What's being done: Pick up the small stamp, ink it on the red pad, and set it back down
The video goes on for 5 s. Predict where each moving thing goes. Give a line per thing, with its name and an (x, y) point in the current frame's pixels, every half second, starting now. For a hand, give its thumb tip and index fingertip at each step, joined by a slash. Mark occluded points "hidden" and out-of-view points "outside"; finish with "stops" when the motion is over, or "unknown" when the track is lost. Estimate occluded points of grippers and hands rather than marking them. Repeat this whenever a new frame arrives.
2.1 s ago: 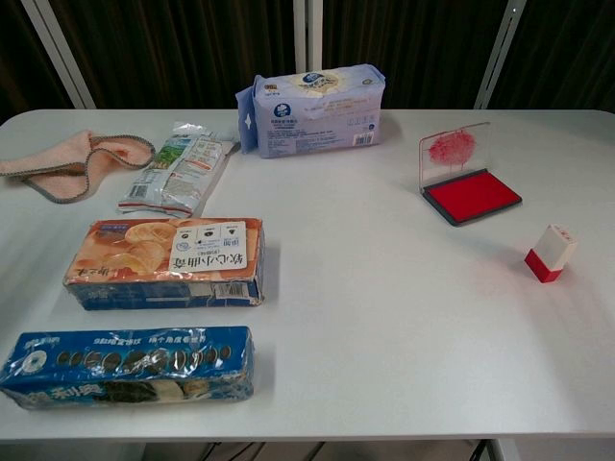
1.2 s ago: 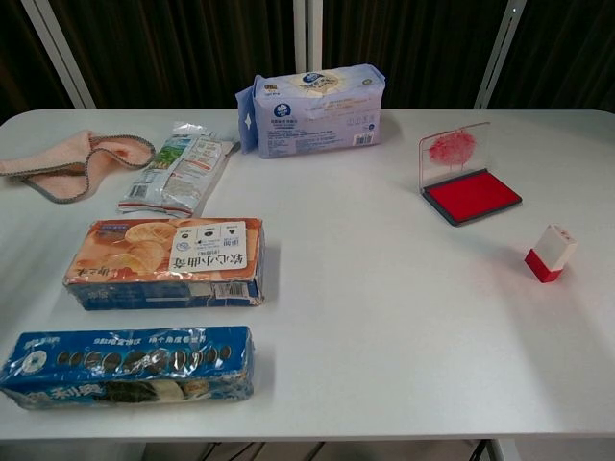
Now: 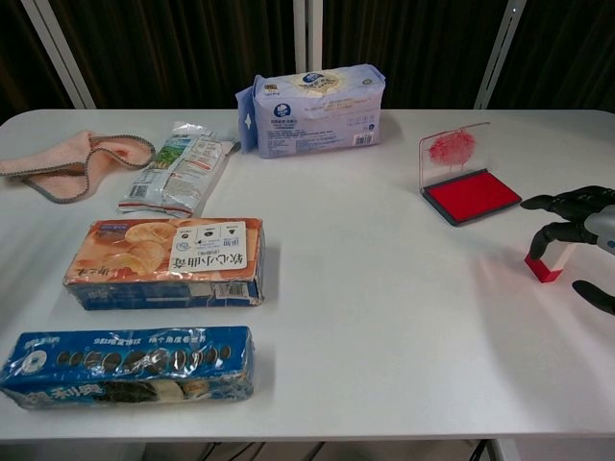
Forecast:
small white and red stamp: (551, 254) (551, 254) (554, 254) (556, 254) (558, 254) (563, 255) stops
five-fingered robot hand: (576, 285)/(534, 256) (588, 282)/(556, 262) (598, 279)/(566, 260) (608, 279)/(576, 261) (613, 282)/(584, 264) (613, 286)/(590, 268) (613, 271)/(613, 251) (612, 232)/(606, 187) (602, 254)/(571, 203) (582, 260)/(563, 223) (568, 261)/(557, 233)

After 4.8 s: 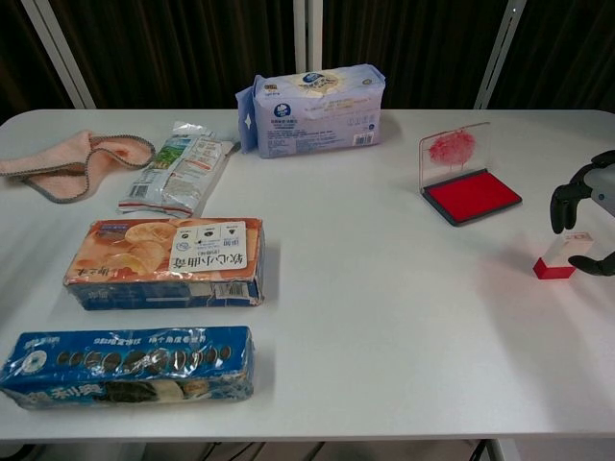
small white and red stamp: (563, 255) (563, 255) (562, 255) (560, 253) (560, 253) (562, 238) (545, 189) (506, 158) (497, 170) (492, 178) (487, 179)
five-fingered robot hand: (571, 260)/(558, 231) (565, 262)/(555, 236) (560, 257)/(554, 239) (559, 255)/(553, 239) (558, 256)/(553, 240) (558, 240)/(555, 223) (541, 190)/(538, 173) (501, 157)/(495, 143) (490, 170)/(486, 157) (485, 178)/(480, 164) (480, 180)/(476, 167)

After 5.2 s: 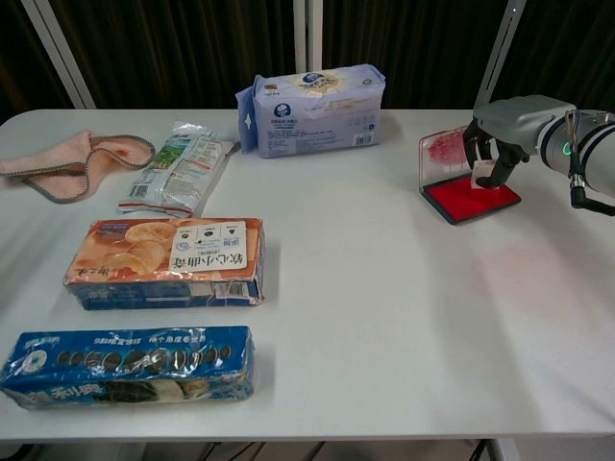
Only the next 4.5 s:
small white and red stamp: (485, 180) (486, 180) (482, 163) (520, 173) (534, 224) (527, 247) stops
five-fingered robot hand: (478, 181)/(474, 168) (478, 182)/(474, 170) (473, 164)/(469, 151) (511, 174)/(507, 159) (528, 224)/(524, 209) (523, 249)/(517, 234) (520, 251)/(513, 237) (521, 249)/(509, 238) (527, 253)/(508, 228) outside

